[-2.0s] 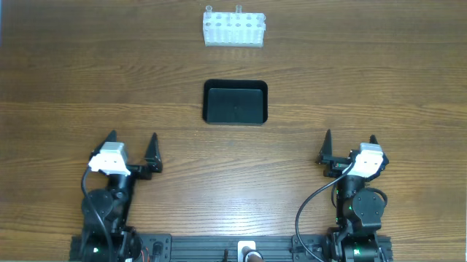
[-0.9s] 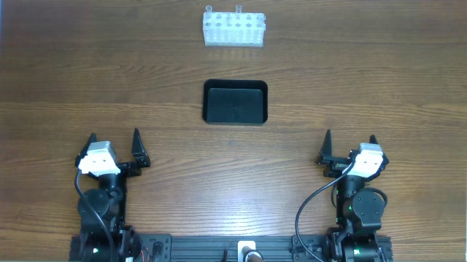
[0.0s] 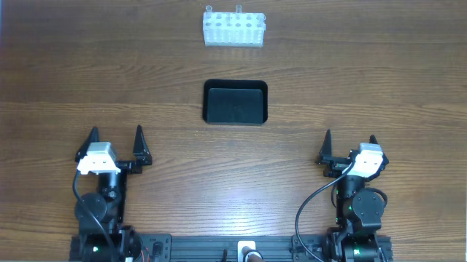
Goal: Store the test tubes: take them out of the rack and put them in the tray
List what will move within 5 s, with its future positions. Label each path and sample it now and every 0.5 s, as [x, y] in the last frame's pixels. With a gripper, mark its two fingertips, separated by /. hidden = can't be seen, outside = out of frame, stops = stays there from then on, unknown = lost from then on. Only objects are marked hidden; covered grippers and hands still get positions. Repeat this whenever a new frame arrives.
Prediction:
robot's left gripper: [98, 127]/[138, 125] [112, 93]/[152, 96] [151, 36]/[188, 41] [179, 12]/[212, 16] [187, 7]/[219, 10] [198, 4]/[222, 7] [204, 5]/[218, 7] [208, 6]/[214, 6] [209, 6]/[213, 6] outside outside

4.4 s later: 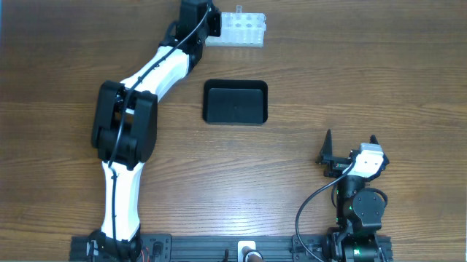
clear test tube: hidden hidden hidden [217, 97] [217, 100] [216, 103] [215, 103] [211, 104] stops
robot's left gripper: [209, 2]/[213, 3] outside [208, 59]/[212, 59] [213, 78]/[217, 78] [212, 82]/[216, 82] [212, 85]/[216, 85] [208, 85]/[221, 84] [210, 40]/[232, 39] [218, 16]/[246, 17] [211, 11]/[239, 10] [215, 12]/[241, 12]

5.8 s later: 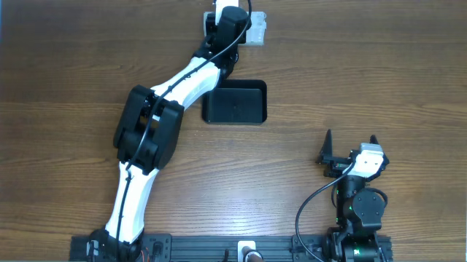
clear test tube: hidden hidden hidden hidden hidden [229, 88] [226, 99] [223, 103] [223, 103] stops
robot's left gripper: [220, 11]/[235, 11] [226, 12]/[232, 12] [227, 11]/[231, 11] outside outside [227, 68]/[231, 68] [222, 81]/[226, 81] [218, 85]/[221, 85] [218, 85]/[221, 85] [214, 85]/[223, 85] [203, 50]/[236, 49]

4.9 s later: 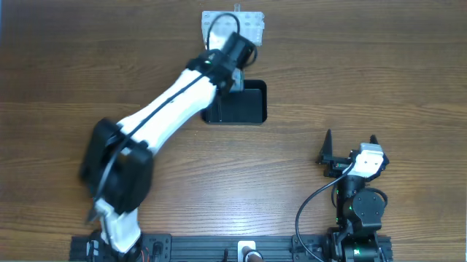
robot's left gripper: [207, 71]/[233, 70] [115, 54]/[158, 48] [96, 111]/[138, 108] [108, 127]/[147, 127] [112, 132]/[150, 132] stops
robot's right gripper: [331, 131]/[371, 136] [331, 131]/[371, 136] [331, 131]/[371, 136] [331, 131]/[371, 136] [331, 131]/[371, 136] [331, 131]/[371, 136] [331, 131]/[371, 136] [328, 129]/[369, 132] [310, 85]/[350, 81] [222, 53]/[256, 44] [208, 19]/[242, 19]

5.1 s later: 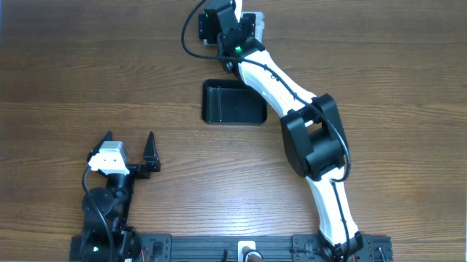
robot's right gripper: [209, 15]/[243, 16] [215, 6]/[248, 7] [218, 3]/[251, 4] [223, 5]/[248, 6] [229, 6]/[242, 6] [233, 6]/[240, 6] [234, 6]/[238, 6] [237, 6]/[238, 6] [237, 6]/[238, 6] outside [239, 14]/[241, 14]

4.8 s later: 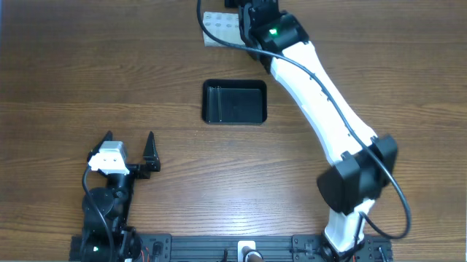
clear test tube: hidden hidden [233, 96] [233, 101] [235, 104] [228, 105] stops
robot's right gripper: outside [231, 59]/[233, 59] [233, 74]/[235, 75] [234, 82]/[236, 82] [231, 82]/[239, 83] [223, 75]/[244, 75] outside [246, 13]/[274, 11] [249, 15]/[269, 14] [253, 17]/[264, 16] [256, 16]/[261, 16]

